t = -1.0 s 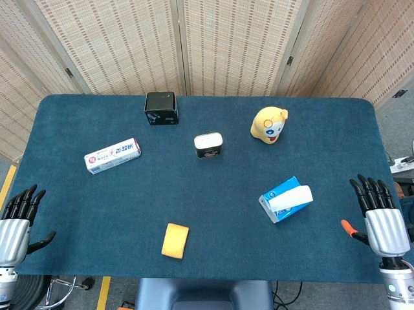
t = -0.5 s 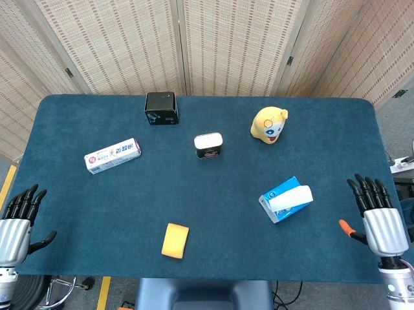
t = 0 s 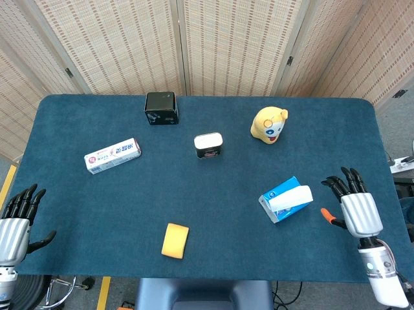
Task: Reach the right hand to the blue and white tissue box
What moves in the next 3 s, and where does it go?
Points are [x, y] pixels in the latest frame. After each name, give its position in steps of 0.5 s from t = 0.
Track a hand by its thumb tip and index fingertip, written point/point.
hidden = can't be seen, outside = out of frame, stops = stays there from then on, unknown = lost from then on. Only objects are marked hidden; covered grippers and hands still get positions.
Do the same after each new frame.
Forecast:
white tissue sheet: [290, 198] [290, 198] [289, 201] [290, 212] [292, 231] [285, 237] [273, 235]
right robot hand: [322, 209]/[322, 183] [302, 204]/[300, 183] [299, 202]/[298, 192] [302, 211]/[302, 203] [311, 233]/[310, 223] [304, 235]/[296, 218] [313, 231]/[311, 197]

